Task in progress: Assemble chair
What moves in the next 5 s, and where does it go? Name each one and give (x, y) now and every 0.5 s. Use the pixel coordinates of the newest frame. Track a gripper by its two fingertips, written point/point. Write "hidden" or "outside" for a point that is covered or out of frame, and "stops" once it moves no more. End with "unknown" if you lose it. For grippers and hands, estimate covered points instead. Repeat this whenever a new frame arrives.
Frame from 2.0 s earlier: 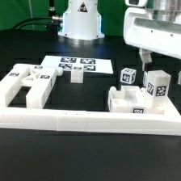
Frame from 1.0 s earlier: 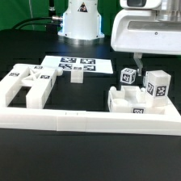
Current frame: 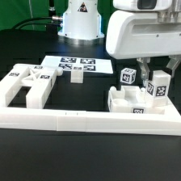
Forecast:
gripper: (147, 80)/(168, 77) (150, 79)/(165, 78) (150, 78)/(166, 79) (150, 77)/(165, 80) (156, 74)/(167, 79) (156, 75)/(166, 80) (148, 74)/(175, 83) (145, 75)/(179, 82) (142, 78)/(177, 80) (145, 79)/(171, 79) (150, 79)/(166, 79)

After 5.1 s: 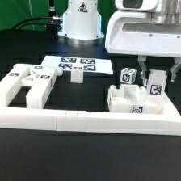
white chair seat: (136, 101) (136, 101) (136, 102) (136, 102) (136, 102) (136, 102) (136, 102) (135, 102) (134, 101) (132, 101) (127, 100)
white chair leg: (156, 88) (156, 88) (156, 88) (156, 89) (157, 89) (157, 89) (157, 89) (156, 89) (155, 89) (152, 89) (147, 88)
gripper: (150, 78)/(166, 80) (150, 77)/(165, 80) (152, 77)/(164, 81) (152, 77)/(163, 81) (147, 75)/(177, 84) (144, 77)/(179, 82) (142, 79)/(176, 81) (143, 81)/(166, 79) (148, 80)/(162, 79) (147, 79)/(163, 80) (139, 78)/(154, 81)

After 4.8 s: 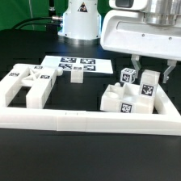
white chair seat: (128, 100) (125, 100) (123, 100) stops
white chair leg: (148, 88) (145, 88) (142, 89) stops
gripper: (143, 78)/(159, 81) (133, 76)/(157, 82) (121, 56)/(156, 60) (116, 54)/(150, 59) (84, 60)/(114, 63) (82, 65)/(111, 69) (77, 65)/(107, 67) (78, 66)/(107, 68) (66, 66)/(94, 67) (63, 68)/(91, 70) (64, 73)/(91, 73)

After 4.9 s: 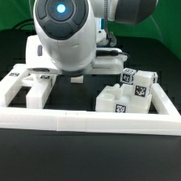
white chair leg: (77, 73) (77, 73) (77, 73) (77, 73) (79, 74) (80, 63) (81, 60) (82, 62) (86, 63) (91, 64) (95, 59)
gripper: (64, 74)/(91, 74) (62, 75)/(89, 76) (67, 76)/(93, 77) (70, 75)/(89, 76) (73, 75)/(85, 75) (74, 62)/(87, 62) (72, 65)/(85, 65) (75, 61)/(89, 62) (81, 55)/(96, 56) (80, 61)/(95, 62) (89, 41)/(105, 42)

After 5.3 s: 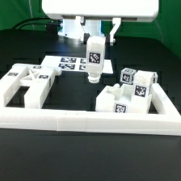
white chair seat: (123, 100) (123, 100) (123, 100) (123, 100) (122, 100) (122, 100) (116, 99) stops
white chair leg: (142, 89) (142, 89) (142, 89) (141, 89) (141, 89) (139, 89) (135, 88) stops
white chair leg: (95, 59) (114, 70) (113, 74) (110, 75) (108, 75) (108, 79) (101, 79) stops
gripper: (89, 43)/(105, 44) (110, 58)/(125, 58) (112, 62)/(127, 63) (102, 60)/(118, 61) (103, 60)/(118, 62) (103, 65)/(118, 66) (98, 66)/(113, 67) (86, 62)/(120, 65) (78, 47)/(113, 49) (81, 53)/(116, 54) (85, 54)/(119, 54)

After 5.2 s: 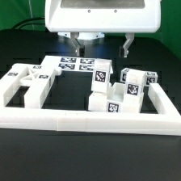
white chair seat: (116, 99) (116, 99) (117, 99) (120, 100) (122, 100) (126, 100) (130, 99) (133, 99) stops
white chair leg: (135, 88) (134, 88) (135, 88) (137, 89) (139, 89) (145, 88) (150, 87) (154, 86) stops
white chair leg: (101, 78) (100, 78) (100, 78) (103, 78) (105, 78) (110, 79) (116, 80) (119, 80) stops
gripper: (84, 58)/(119, 58) (82, 65)/(117, 66) (92, 65)/(107, 66) (95, 65)/(109, 66) (96, 65)/(109, 67) (102, 65)/(111, 67) (107, 65)/(111, 69) (111, 66)/(113, 70) (113, 60)/(128, 71) (108, 61)/(134, 69) (103, 65)/(136, 69)

